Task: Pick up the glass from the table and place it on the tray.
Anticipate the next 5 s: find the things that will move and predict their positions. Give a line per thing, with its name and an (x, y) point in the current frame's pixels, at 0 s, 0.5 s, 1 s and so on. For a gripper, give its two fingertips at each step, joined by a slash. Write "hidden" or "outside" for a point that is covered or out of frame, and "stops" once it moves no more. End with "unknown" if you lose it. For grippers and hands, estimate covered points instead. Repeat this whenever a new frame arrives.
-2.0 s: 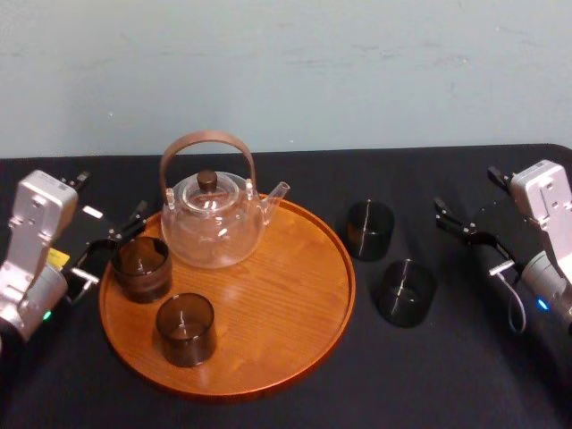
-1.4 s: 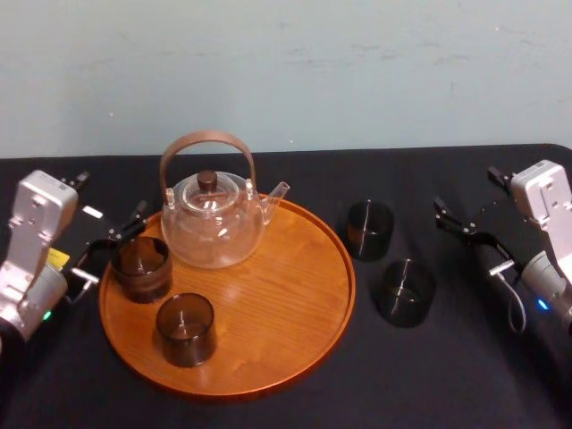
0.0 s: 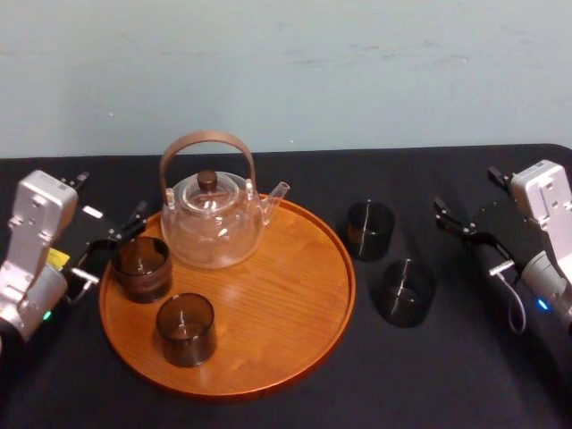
robot's right gripper: (440, 196)/(490, 170) (438, 204)/(488, 178) (451, 236)/(499, 207) (453, 270)/(499, 239) (444, 298)/(487, 263) (429, 320)/(468, 282) (414, 312)/(452, 277) (402, 311)/(440, 279) (396, 303)/(434, 273) (389, 295)/(427, 266) (388, 294)/(425, 265)

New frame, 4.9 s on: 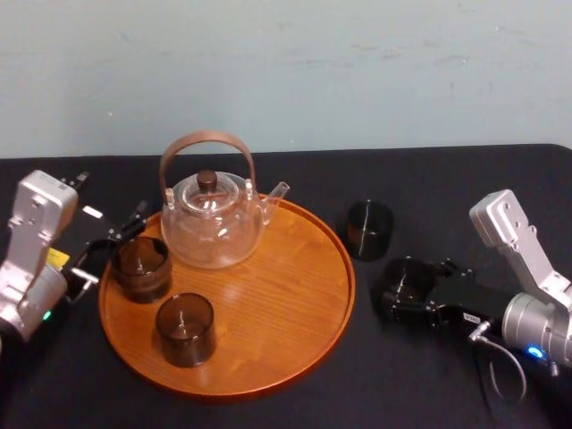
smoky glass cup: (408, 290) (409, 289) (404, 286) (375, 280) (346, 273) (318, 273) (293, 301) (288, 315) stops
robot's right gripper: (388, 294)/(425, 265) (390, 292)/(423, 266) (390, 292)/(423, 266) (386, 272)/(419, 243) (345, 260)/(376, 227) (296, 284)/(324, 247) (273, 313)/(299, 274) (270, 326)/(295, 287) stops

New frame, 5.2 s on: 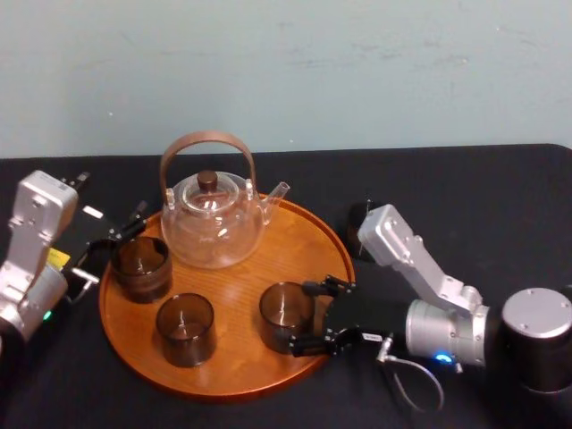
robot's right gripper: (277, 330)/(304, 288) (315, 337)/(339, 290) (379, 287)/(412, 252) (407, 255)/(448, 232) (394, 245)/(435, 224) (377, 237)/(416, 215) (363, 235)/(402, 213) (351, 232)/(390, 211) (346, 231)/(384, 211) stops

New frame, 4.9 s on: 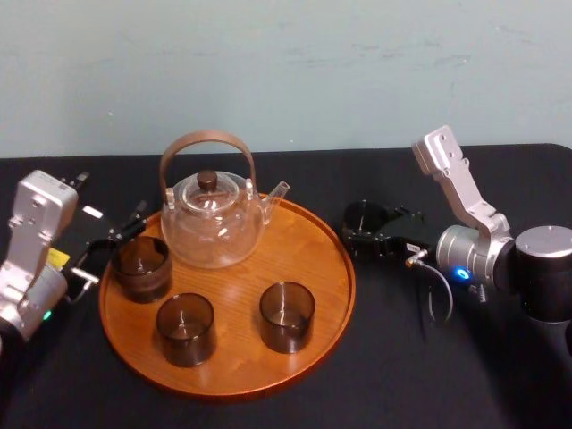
smoky glass cup: (366, 231) (366, 231) (369, 216) (357, 193) (329, 202) (311, 224) (306, 238) (308, 246) stops
robot's right gripper: (347, 230)/(381, 212) (347, 230)/(381, 211) (352, 215)/(386, 195) (338, 193)/(371, 169) (310, 207)/(341, 179) (292, 231)/(321, 201) (288, 243)/(317, 214) (290, 251)/(318, 223) (291, 252)/(319, 224) (290, 255)/(321, 224) (294, 251)/(325, 221)

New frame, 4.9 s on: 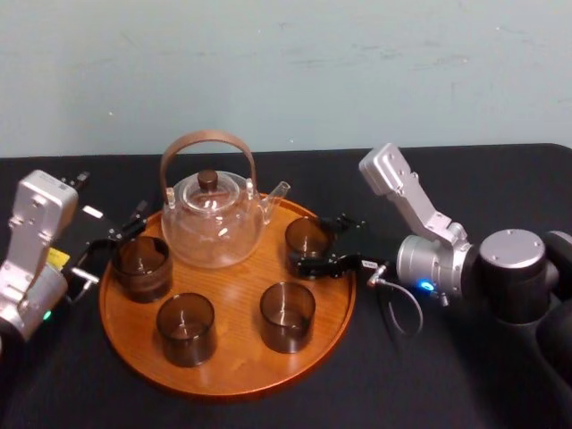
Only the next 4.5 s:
robot's right gripper: (291, 253)/(322, 223) (318, 251)/(350, 220) (364, 251)/(398, 220) (402, 218)/(444, 193) (413, 210)/(459, 191) stops

